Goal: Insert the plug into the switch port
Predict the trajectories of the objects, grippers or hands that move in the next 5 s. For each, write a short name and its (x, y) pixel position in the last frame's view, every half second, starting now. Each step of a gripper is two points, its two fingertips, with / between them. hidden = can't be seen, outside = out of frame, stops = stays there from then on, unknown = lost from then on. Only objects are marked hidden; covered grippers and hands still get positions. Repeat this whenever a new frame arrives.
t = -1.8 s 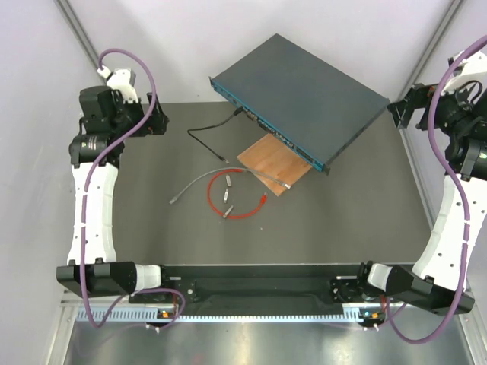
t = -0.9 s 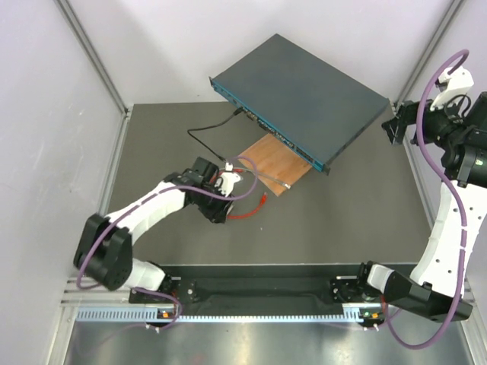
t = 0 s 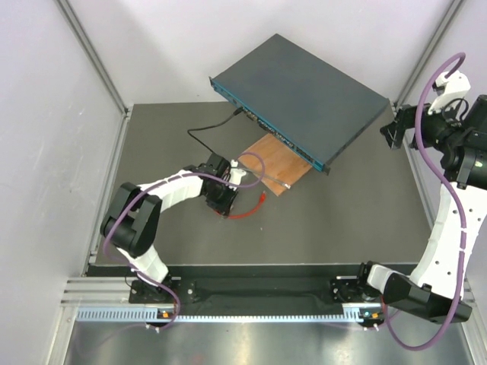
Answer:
silver transceiver plug: (228, 211) hidden hidden (188, 173) (201, 180) (217, 190) (231, 196) (237, 197) (236, 195) (231, 180) (226, 167)
robot's left gripper: (225, 214)/(228, 215) (222, 197)/(223, 198) (199, 186)/(200, 187) (184, 172)/(185, 173) (187, 179)/(188, 181) (212, 193)/(213, 194) (233, 203)/(234, 205) (236, 200)/(237, 201) (236, 198)/(237, 201) (204, 168)/(220, 190) (203, 164)/(214, 183)
robot's right gripper: (384, 128)/(415, 121) (340, 135)/(361, 125) (283, 138)/(294, 121) (241, 162)/(246, 144) (210, 173)/(215, 162) (239, 169)/(244, 141) (244, 186)/(241, 162) (242, 196)/(239, 183) (238, 190)/(238, 190) (239, 167)/(239, 167) (231, 158)/(231, 158)

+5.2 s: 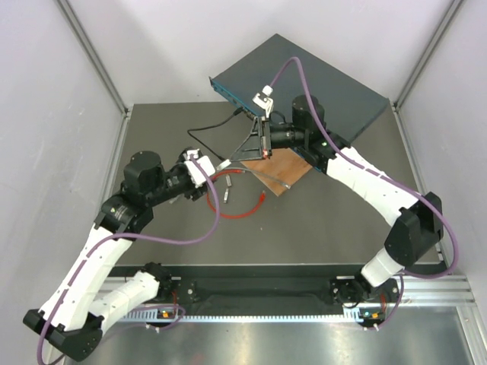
silver transceiver plug: (224, 165) (224, 164) (225, 165) (232, 166) (248, 162) (265, 156) (267, 156) (272, 152) hidden hidden hidden
robot's left gripper: (208, 160)/(217, 178) (215, 161)/(221, 174) (219, 166)/(221, 170) (222, 177)/(224, 180) (244, 176)/(247, 179) (258, 166)/(261, 168) (259, 167)/(262, 169) (266, 161)/(269, 163) (269, 154)/(272, 156) stops
robot's right gripper: (230, 159)/(230, 159) (229, 159)/(229, 159) (229, 158)/(230, 159) (248, 146)/(254, 142) (339, 120)/(357, 116) (355, 146)/(364, 159) (346, 138)/(350, 150) (338, 139)/(341, 145) stops

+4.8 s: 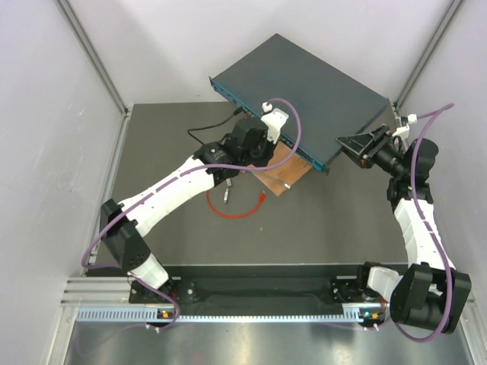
robot's left gripper: (268, 153)/(271, 155) (269, 153)/(272, 155) (271, 152)/(274, 154) (271, 151)/(274, 153) (274, 148)/(277, 150) (276, 143)/(281, 148) (262, 152)/(270, 159) (267, 154)/(267, 154) (275, 146)/(275, 146) (275, 143)/(275, 143) (278, 141)/(278, 141)

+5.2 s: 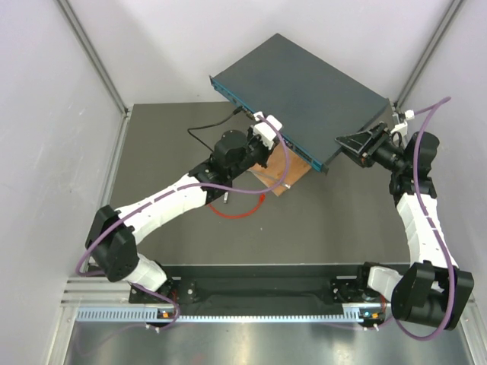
silver transceiver plug: (226, 195) (226, 195) (226, 195) (226, 195) hidden hidden (223, 192) hidden (208, 153) (206, 153) (205, 154)
robot's left gripper: (278, 141)/(278, 141) (279, 140)/(279, 140) (251, 158)/(258, 166) (217, 195)/(228, 199) (213, 198)/(223, 200) (225, 197)/(228, 198) (221, 195)/(222, 195) (221, 166)/(222, 167) (206, 145)/(207, 146) (207, 154)/(207, 155) (208, 153)/(208, 154)
robot's right gripper: (336, 140)/(338, 146) (336, 139)/(339, 146) (335, 138)/(339, 146) (332, 136)/(341, 146) (347, 135)/(359, 143) (354, 134)/(366, 142) (363, 122)/(379, 128) (331, 115)/(343, 113) (252, 131)/(258, 124) (216, 152)/(219, 149) (212, 156)/(214, 154)

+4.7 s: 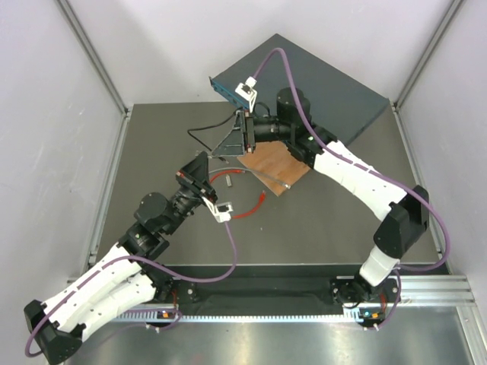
silver transceiver plug: (204, 154) (205, 154) (211, 158) (223, 169) (235, 181) (239, 185) (241, 184) (247, 181) (255, 173) (264, 164) (268, 157)
robot's left gripper: (207, 154)/(207, 155) (208, 153)/(209, 154) (209, 151)/(217, 171) (216, 171)/(220, 190) (224, 179)/(226, 195) (236, 180)/(237, 189) (237, 180)/(238, 184) (236, 186)/(238, 189) (249, 183)/(251, 186) (258, 176)/(261, 178) (260, 168)/(263, 169)
robot's right gripper: (211, 154)/(214, 151) (213, 156)/(214, 155) (218, 156)/(218, 156) (241, 173)/(241, 173) (248, 184)/(248, 184) (247, 184)/(247, 184) (246, 184)/(246, 183) (264, 154)/(271, 144) (347, 131)/(366, 132) (348, 144)/(356, 157) (338, 136)/(341, 144)

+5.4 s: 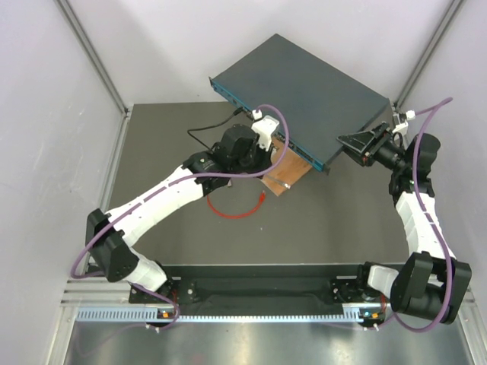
silver transceiver plug: (272, 151) (277, 147) hidden hidden hidden hidden hidden hidden hidden hidden (280, 142)
robot's left gripper: (267, 162)/(270, 164) (274, 159)/(276, 160) (274, 156)/(277, 158) (273, 155)/(276, 156) (273, 155)/(276, 156) (273, 151)/(276, 154) (273, 151)/(276, 153) (278, 147)/(281, 149) (275, 143)/(284, 149) (259, 145)/(272, 154) (271, 152)/(271, 152)

